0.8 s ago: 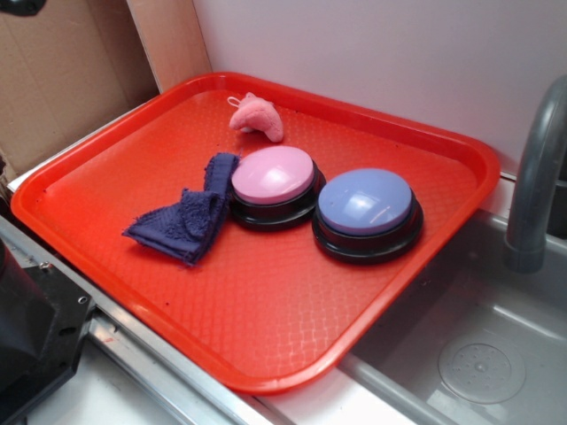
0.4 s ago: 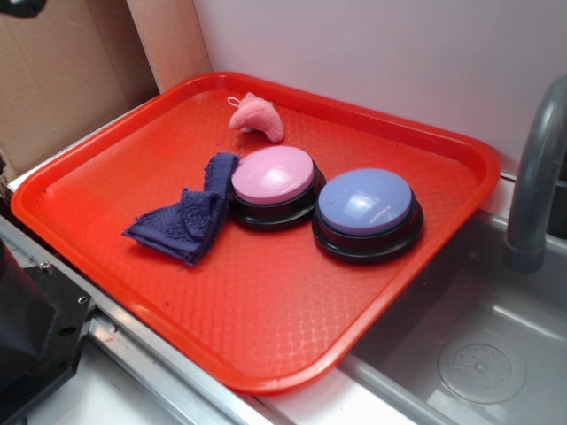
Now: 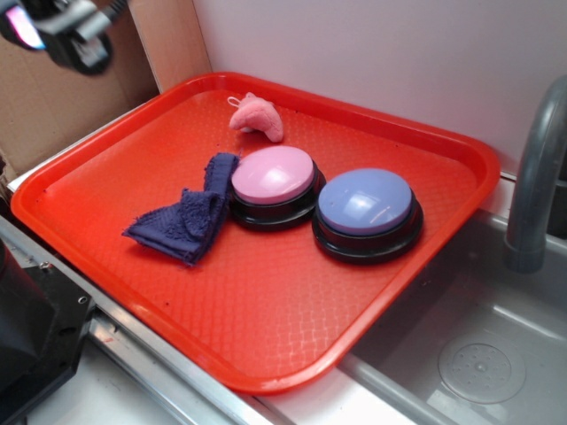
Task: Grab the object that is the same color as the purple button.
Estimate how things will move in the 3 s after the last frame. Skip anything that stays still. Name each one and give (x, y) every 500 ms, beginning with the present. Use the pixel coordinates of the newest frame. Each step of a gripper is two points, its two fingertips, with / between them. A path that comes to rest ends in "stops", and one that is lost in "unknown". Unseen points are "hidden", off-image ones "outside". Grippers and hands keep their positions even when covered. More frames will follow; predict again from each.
robot's right gripper: (48, 44)/(96, 60) (140, 126)/(185, 146) (172, 194)/(216, 221) (181, 221)/(224, 250) (184, 223)/(221, 244) (183, 222)/(217, 240) (166, 215)/(201, 233)

